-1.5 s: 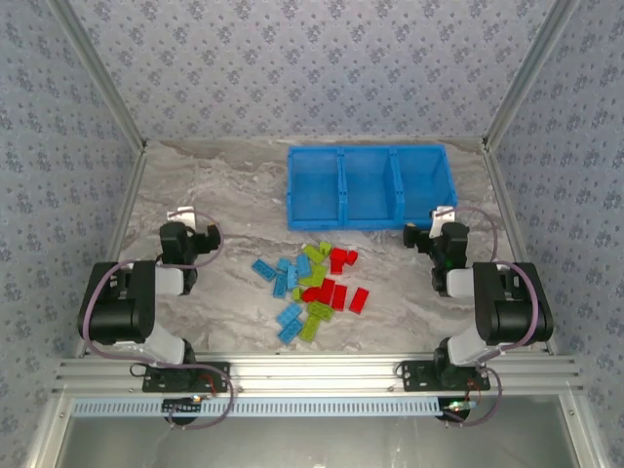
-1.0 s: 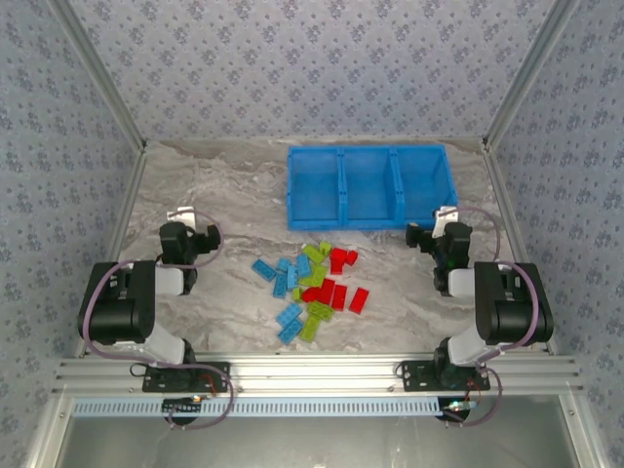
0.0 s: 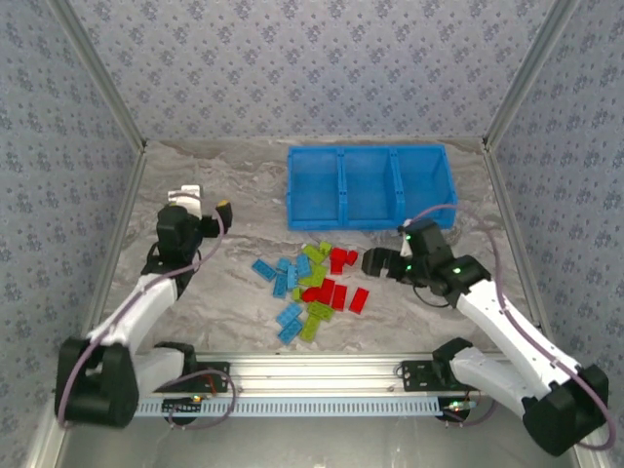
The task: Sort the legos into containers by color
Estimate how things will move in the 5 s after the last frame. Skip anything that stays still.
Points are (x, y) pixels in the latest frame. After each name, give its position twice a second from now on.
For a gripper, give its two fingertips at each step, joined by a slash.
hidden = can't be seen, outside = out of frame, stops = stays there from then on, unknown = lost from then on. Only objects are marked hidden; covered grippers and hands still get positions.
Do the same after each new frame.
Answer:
long red brick: (359, 300) (365, 297) (372, 293) (387, 265) (415, 200) (418, 190) (416, 194) stops
robot's left gripper: (187, 204)/(222, 203) (278, 257)/(289, 297) (276, 280)/(279, 321) (268, 276)/(274, 315) (264, 267)/(274, 306) (261, 263)/(275, 299) (243, 241)/(278, 244) (241, 276)/(266, 259) (250, 273)/(267, 261) (257, 267)/(266, 262) (311, 179)/(321, 177)
robot's right gripper: (368, 262)/(400, 269) (357, 290)/(385, 298) (362, 300)/(377, 306) (392, 237)/(402, 241) (415, 177)/(425, 180) (419, 172)/(437, 179) (378, 236)/(407, 241) (347, 291)/(382, 283) (352, 289)/(387, 282) (351, 287)/(386, 281) (362, 274)/(398, 270)

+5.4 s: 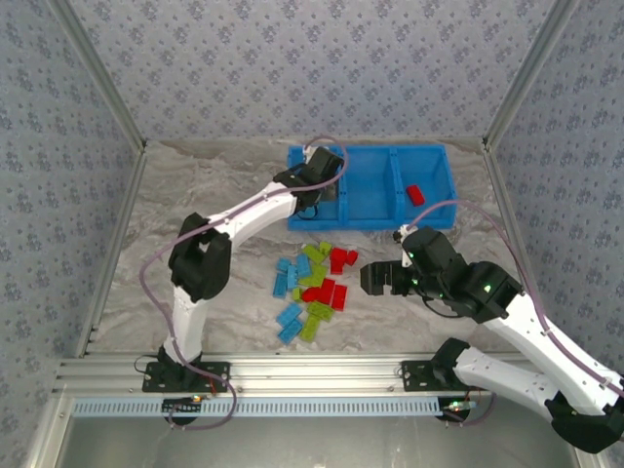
robot's left gripper: (311, 184)/(330, 184) (276, 200)/(301, 208) (244, 265)/(266, 287) (246, 267)/(268, 292) (244, 266)/(268, 292) (243, 265)/(269, 295) (242, 264)/(268, 293) (246, 264)/(277, 263) (269, 288)/(286, 286) (278, 286)/(291, 284) (266, 294)/(284, 294)
robot's right gripper: (365, 275)/(401, 272) (337, 266)/(373, 263) (314, 250)/(337, 241) (318, 243)/(331, 239) (327, 239)/(335, 237) (363, 181)/(370, 181) (359, 176)/(372, 175) (338, 218)/(362, 212) (333, 259)/(360, 253) stops

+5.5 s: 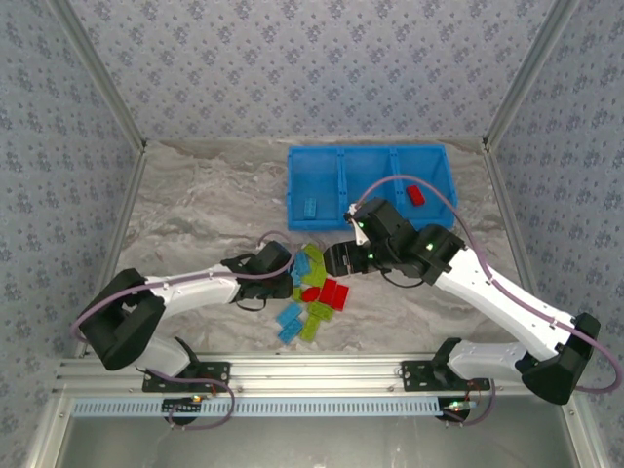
robot's left gripper: (277, 287)/(286, 286) (284, 250)/(291, 250) (303, 191)/(316, 192) (299, 178)/(320, 181) (260, 232)/(280, 259) (265, 260)/(280, 297) (263, 261)/(278, 299) (262, 260)/(277, 298) (265, 265)/(278, 303) (263, 263)/(277, 301) (257, 252)/(278, 285)
robot's right gripper: (329, 261)/(356, 256) (330, 263)/(357, 258) (341, 262)/(368, 258) (345, 264)/(373, 262) (351, 255)/(378, 265) (349, 252)/(366, 264) (358, 256)/(372, 266) (343, 277)/(363, 282) (351, 276)/(360, 278) (407, 201)/(416, 205) (415, 185)/(432, 192)

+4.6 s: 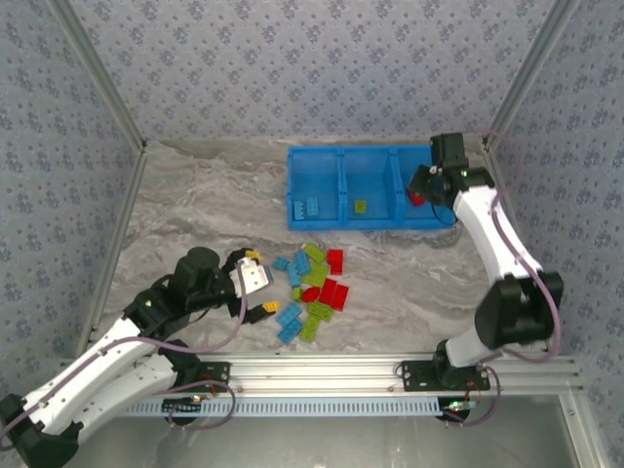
small blue brick: (281, 263) (281, 263) hidden hidden hidden hidden hidden hidden (326, 200) hidden (326, 200)
long blue brick: (302, 262) (302, 262) (302, 262) (303, 261) (292, 259) stops
robot's left gripper: (263, 262)/(277, 300) (254, 246)/(281, 272) (258, 258)/(286, 252) (266, 263)/(288, 257) (258, 272)/(270, 269) (278, 210)/(288, 207) (312, 184)/(333, 184) (289, 193)/(314, 202) (262, 261)/(279, 299) (266, 270)/(279, 308) (264, 269)/(278, 308)
robot's right gripper: (417, 186)/(427, 191) (417, 181)/(435, 190) (378, 235)/(401, 240) (361, 264)/(385, 267) (355, 267)/(379, 270) (348, 264)/(372, 267) (357, 261)/(381, 266) (352, 266)/(379, 271) (329, 254)/(357, 260) (324, 253)/(343, 256) (356, 258)/(370, 262)

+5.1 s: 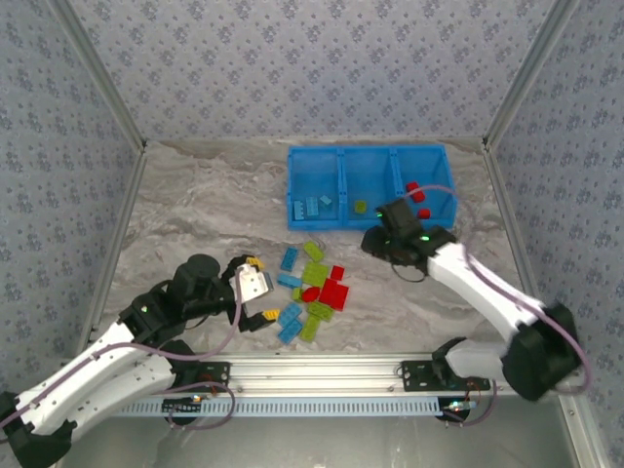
long blue brick: (289, 258) (289, 258) (289, 258) (288, 259) (287, 259) hidden hidden (316, 204) stops
robot's left gripper: (264, 269)/(277, 308) (251, 257)/(270, 295) (248, 256)/(272, 286) (252, 249)/(284, 250) (273, 261)/(294, 261) (291, 247)/(301, 248) (314, 189)/(324, 190) (306, 186)/(323, 188) (268, 229)/(282, 244) (260, 273)/(271, 304) (259, 270)/(272, 309)
robot's right gripper: (369, 244)/(382, 249) (423, 195)/(434, 203) (417, 186)/(435, 198) (365, 239)/(390, 242) (350, 275)/(378, 274) (352, 272)/(381, 271) (358, 267)/(387, 268) (357, 267)/(386, 270) (315, 263)/(345, 258) (305, 261)/(331, 252) (308, 259)/(320, 254)

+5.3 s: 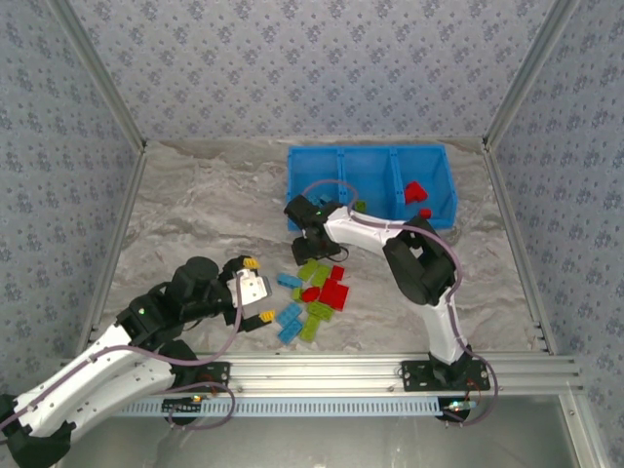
long blue brick: (289, 281) (289, 281) (289, 281) (289, 281) (289, 281) (289, 281) (289, 281) (288, 273) hidden hidden (316, 175)
robot's left gripper: (261, 270)/(273, 309) (261, 270)/(273, 310) (260, 270)/(272, 309) (258, 266)/(273, 304) (239, 252)/(271, 255) (274, 288)/(293, 265) (283, 288)/(292, 276) (291, 266)/(296, 261) (308, 195)/(314, 193) (302, 168)/(322, 166) (279, 207)/(300, 231)
robot's right gripper: (304, 258)/(326, 251) (309, 250)/(319, 249) (327, 217)/(337, 216) (363, 193)/(380, 195) (366, 184)/(393, 186) (353, 279)/(382, 275) (352, 276)/(381, 272) (337, 283)/(363, 277) (351, 270)/(378, 268) (352, 274)/(379, 275) (338, 279)/(366, 282)

